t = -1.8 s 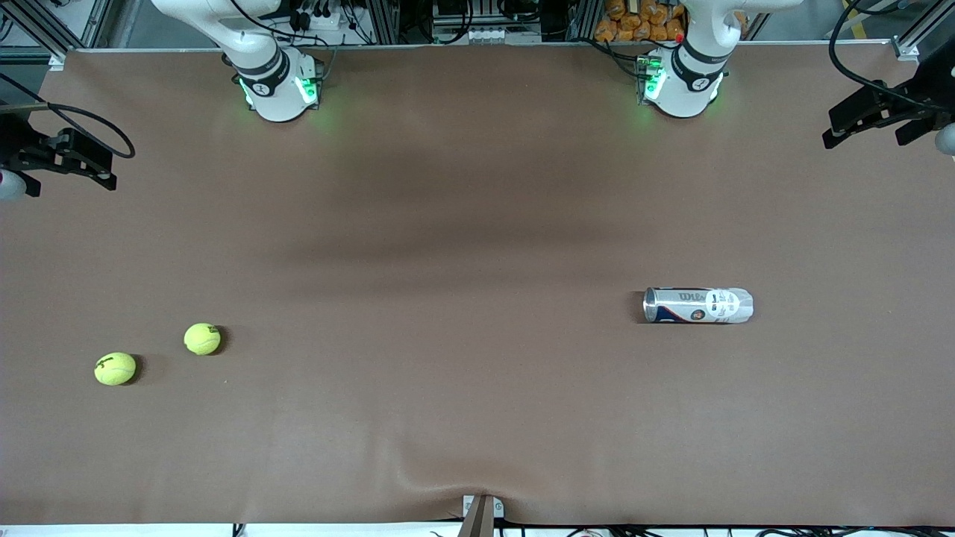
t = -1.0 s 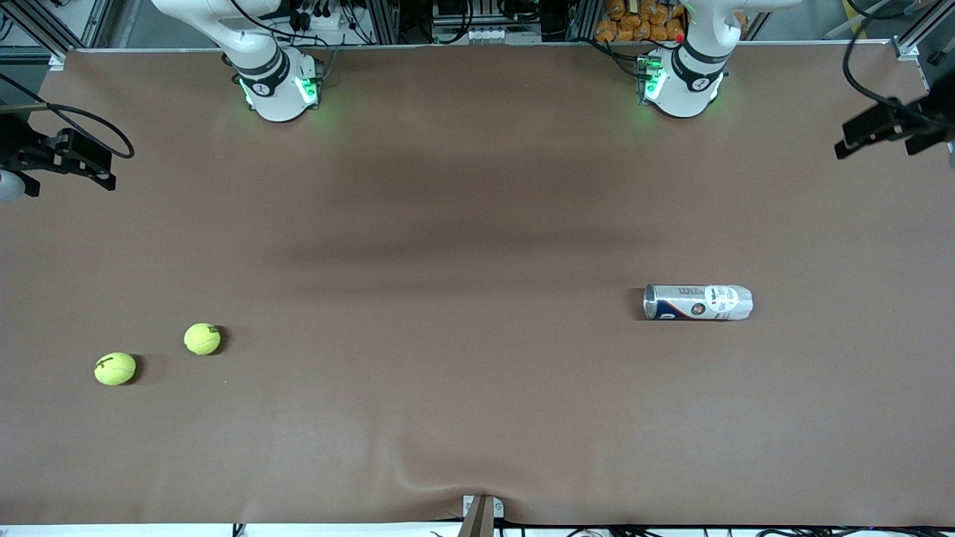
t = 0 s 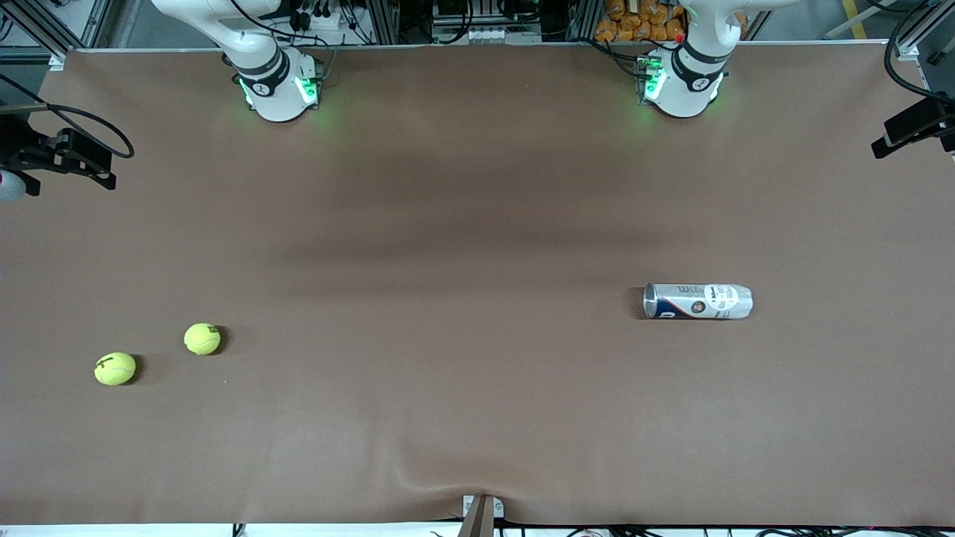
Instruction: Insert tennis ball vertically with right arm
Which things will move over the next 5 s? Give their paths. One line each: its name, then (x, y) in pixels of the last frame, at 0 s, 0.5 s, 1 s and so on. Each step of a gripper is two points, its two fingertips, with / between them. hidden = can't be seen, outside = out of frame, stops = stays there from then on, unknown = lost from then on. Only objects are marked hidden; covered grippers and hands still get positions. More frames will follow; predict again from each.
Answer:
yellow tennis ball: (201, 339) (201, 339) (201, 339) (201, 339) (201, 339) (201, 339) (201, 339) (201, 339) (200, 341) (159, 328) (90, 294)
robot's left gripper: (876, 153)/(941, 145) (827, 179)/(888, 175) (759, 206)/(816, 211) (737, 214)/(794, 226) (722, 233)/(773, 251) (714, 251)/(756, 280) (700, 269)/(732, 305) (670, 273)/(696, 309) (668, 278)/(691, 314) stops
robot's right gripper: (42, 189)/(112, 184) (42, 192)/(112, 186) (27, 230)/(95, 228) (81, 271)/(140, 268) (148, 308)/(197, 303) (153, 333)/(197, 328) (170, 343)/(212, 337) (181, 344)/(222, 339) (189, 346)/(217, 342) (151, 343)/(183, 339) (78, 295)/(118, 290)

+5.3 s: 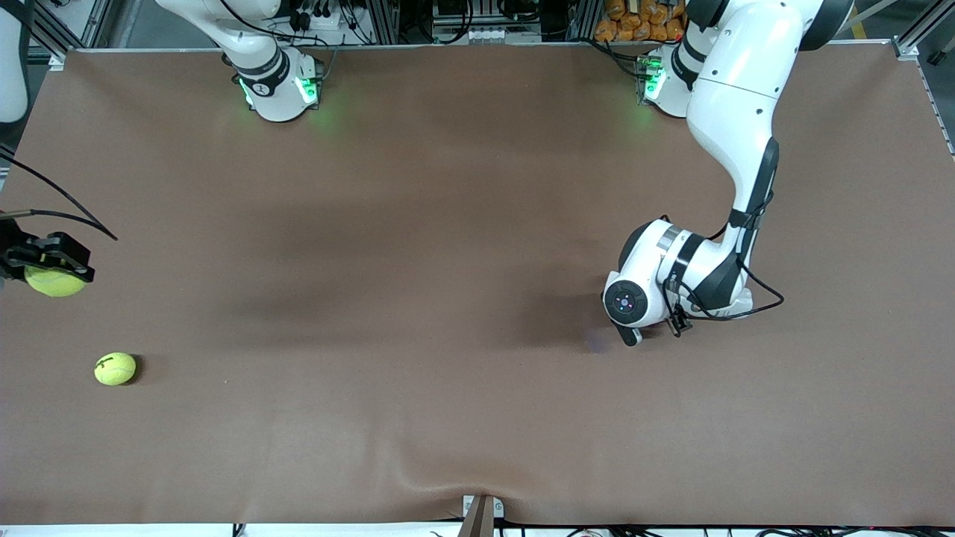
clear tennis ball can with white and blue label: (698, 301) (697, 298) hidden (687, 299) (661, 298) (604, 290) (532, 289) (455, 273) (404, 272) (382, 258) (379, 255)
robot's left gripper: (663, 279)/(684, 314) (661, 280)/(681, 314) (660, 285)/(676, 313) (657, 292)/(671, 322) (621, 285)/(636, 316) (574, 276)/(594, 309) (509, 274)/(532, 310) (431, 254)/(450, 290) (384, 255)/(403, 286) (364, 242)/(384, 270) (363, 240)/(384, 267)

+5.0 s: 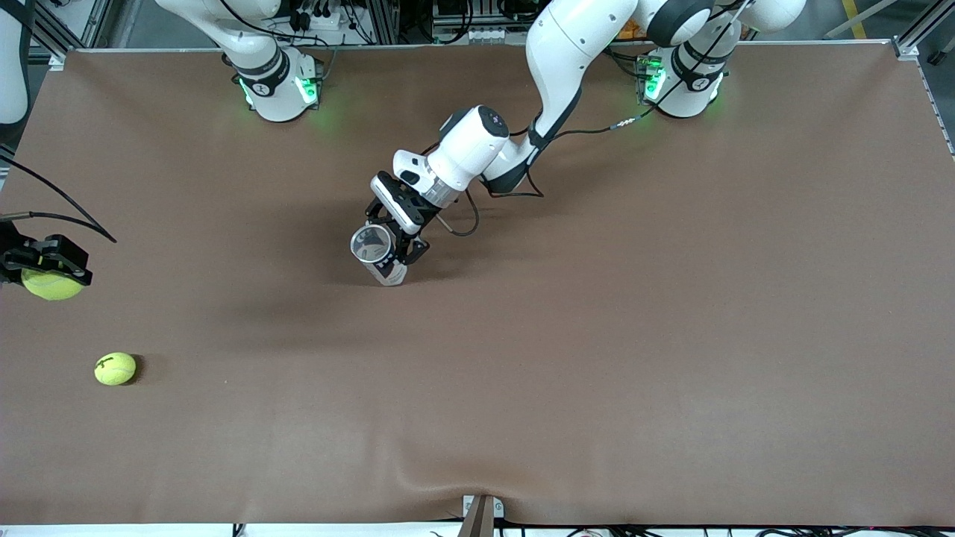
yellow tennis ball: (52, 276) (69, 278) (161, 275) (269, 270) (322, 260) (342, 248) (359, 237) (363, 236) (365, 238) (361, 235) (380, 257)
robot's right gripper: (43, 285)/(87, 280) (55, 286)/(97, 282) (186, 296)/(221, 298) (276, 279)/(309, 283) (324, 252)/(356, 253) (331, 244)/(363, 244) (341, 234)/(373, 234) (343, 232)/(375, 232) (335, 233)/(380, 232) (324, 227)/(369, 227) (314, 223)/(360, 223)

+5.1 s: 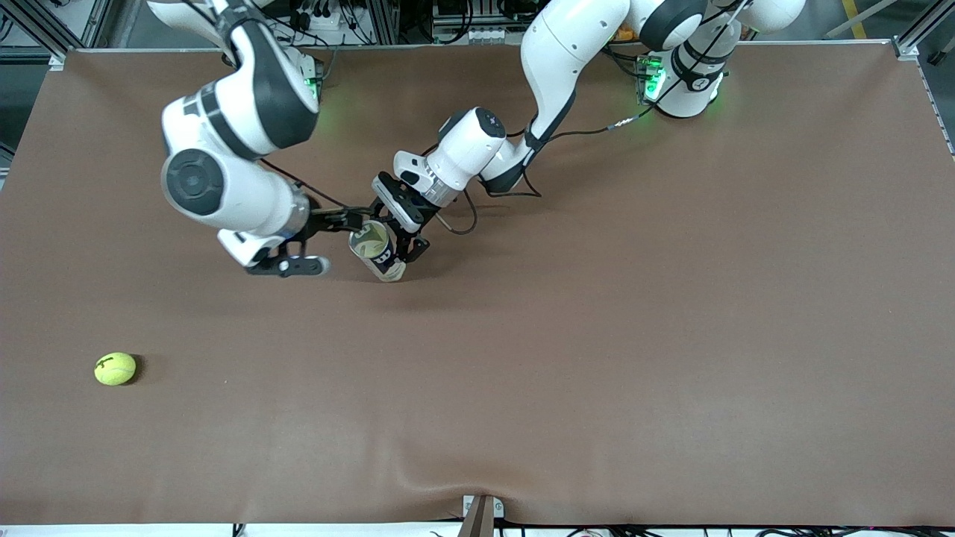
robot's right gripper: (310, 227)/(355, 226) (135, 276)/(185, 273) (73, 321)/(127, 321) (47, 346)/(98, 346) (71, 355)/(117, 356) (92, 366)/(136, 366) (91, 372)/(135, 371) (91, 372)/(134, 371) (81, 376)/(127, 374) (90, 373)/(134, 371) (102, 376)/(134, 374)

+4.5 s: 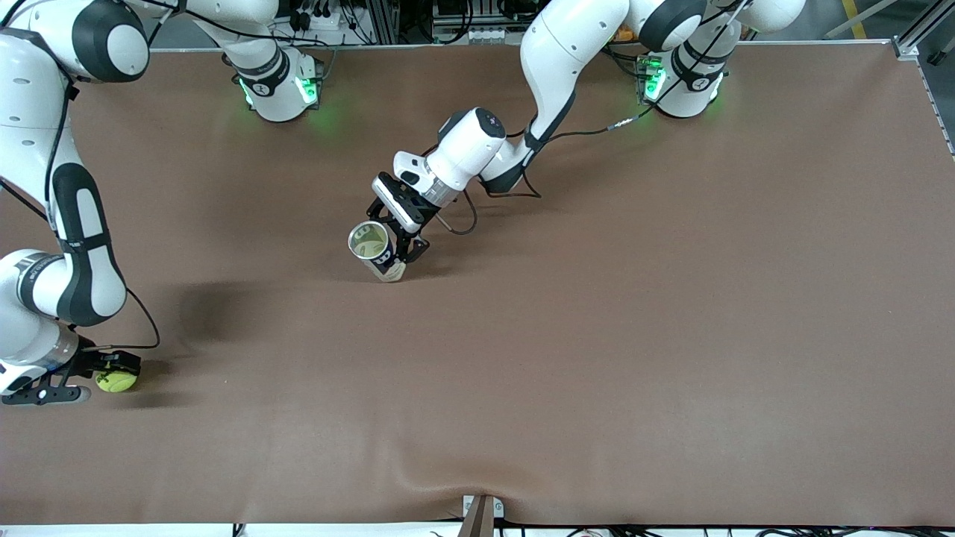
yellow tennis ball: (116, 376) (113, 377) (109, 377) (144, 336) (201, 296) (302, 269) (340, 254) (350, 246) (359, 238) (365, 236) (368, 236)
robot's right gripper: (89, 373)/(133, 371) (102, 375)/(135, 373) (96, 377)/(128, 375) (92, 327)/(128, 328) (191, 288)/(226, 296) (304, 259)/(336, 272) (331, 239)/(362, 251) (341, 227)/(371, 239) stops

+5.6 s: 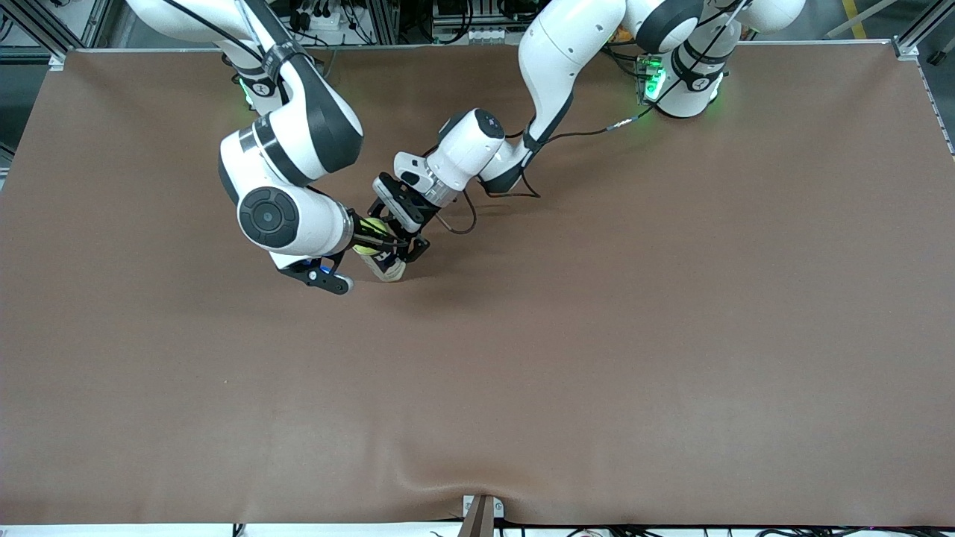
robot's right gripper: (339, 224)/(382, 239) (308, 223)/(353, 237) (197, 242)/(245, 258) (226, 235)/(277, 247) (231, 238)/(281, 250) (285, 227)/(334, 236) (306, 229)/(353, 237) (308, 233)/(355, 241) stops

